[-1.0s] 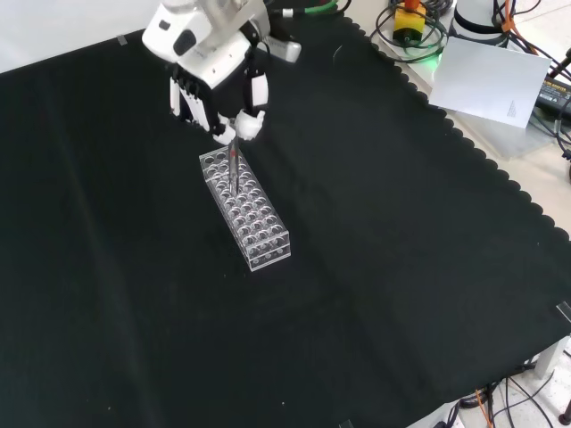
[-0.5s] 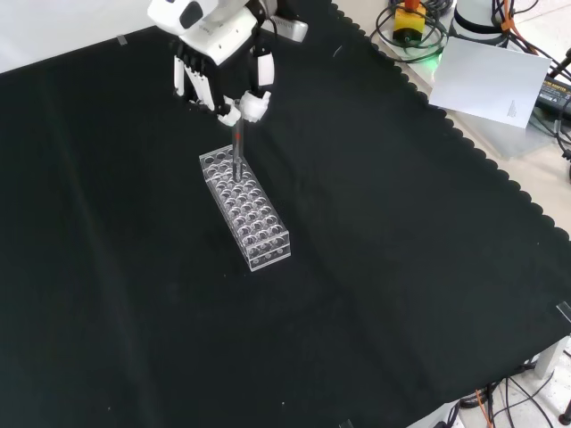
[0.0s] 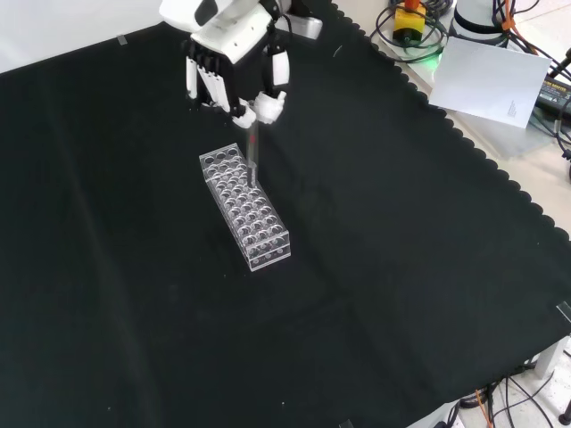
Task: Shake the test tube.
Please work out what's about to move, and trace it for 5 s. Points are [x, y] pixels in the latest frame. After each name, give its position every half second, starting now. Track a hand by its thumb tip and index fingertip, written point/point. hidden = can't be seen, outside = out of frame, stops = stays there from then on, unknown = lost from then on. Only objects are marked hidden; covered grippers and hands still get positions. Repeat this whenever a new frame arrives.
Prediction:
clear test tube with red mark: [252, 144] [274, 160] [246, 134] [215, 87] [210, 71] [224, 103] [248, 145] [258, 162] [237, 138] [214, 108] [208, 95]
white five-fingered robot hand: [260, 113]/[248, 121] [282, 127]/[269, 136] [255, 104]/[242, 112] [225, 62]/[210, 67] [221, 47]/[205, 50] [234, 77]/[219, 83] [257, 116]/[244, 125] [267, 132]/[254, 142] [246, 111]/[232, 119] [223, 83]/[209, 89] [218, 70]/[203, 76]

